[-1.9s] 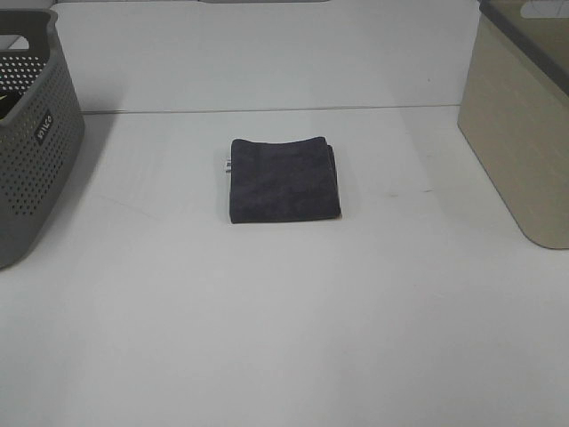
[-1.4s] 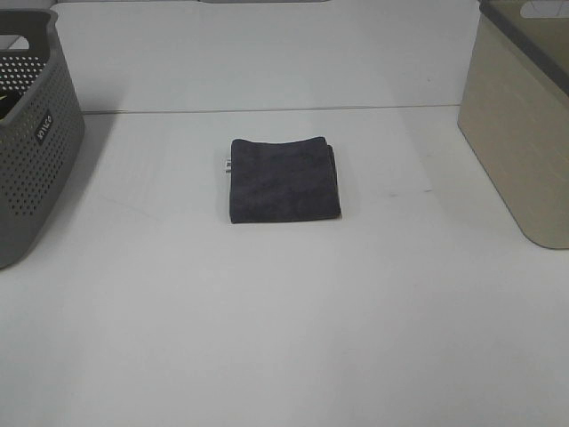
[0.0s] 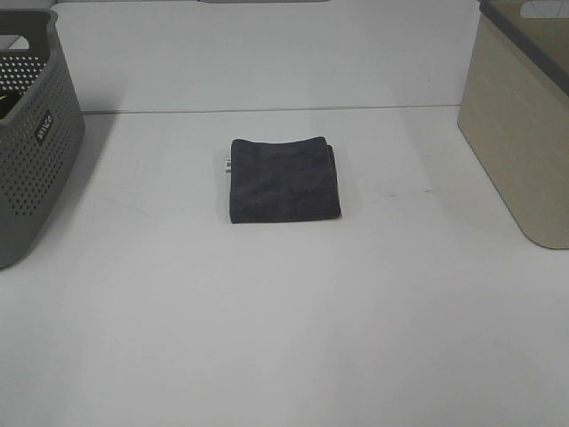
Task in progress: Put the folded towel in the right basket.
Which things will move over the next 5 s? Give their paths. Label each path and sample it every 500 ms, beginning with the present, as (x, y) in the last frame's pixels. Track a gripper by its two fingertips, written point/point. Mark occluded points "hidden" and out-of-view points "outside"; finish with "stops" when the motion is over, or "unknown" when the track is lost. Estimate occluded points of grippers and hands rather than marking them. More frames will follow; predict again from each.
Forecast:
black robot gripper: outside outside outside outside outside outside (426, 48)/(480, 71) (348, 126)/(396, 145) (321, 154)/(361, 175) (305, 160)/(343, 178) (298, 167)/(332, 181)

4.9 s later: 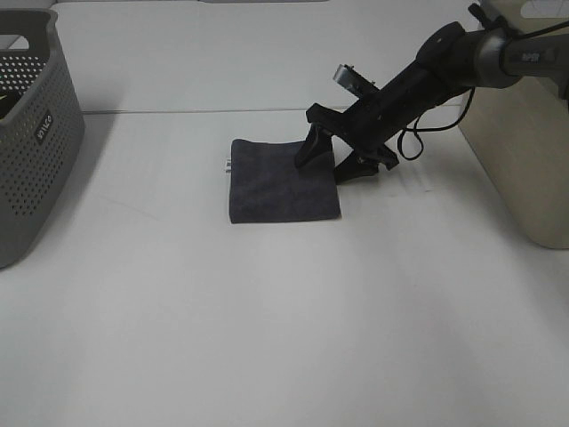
dark grey folded towel: (284, 180) (283, 181) (319, 123) hidden hidden (560, 29) (564, 57) hidden hidden hidden hidden
black robot gripper: (297, 165)/(335, 181) (303, 180)/(314, 179) (326, 103)/(332, 101) outside outside outside outside outside outside outside outside

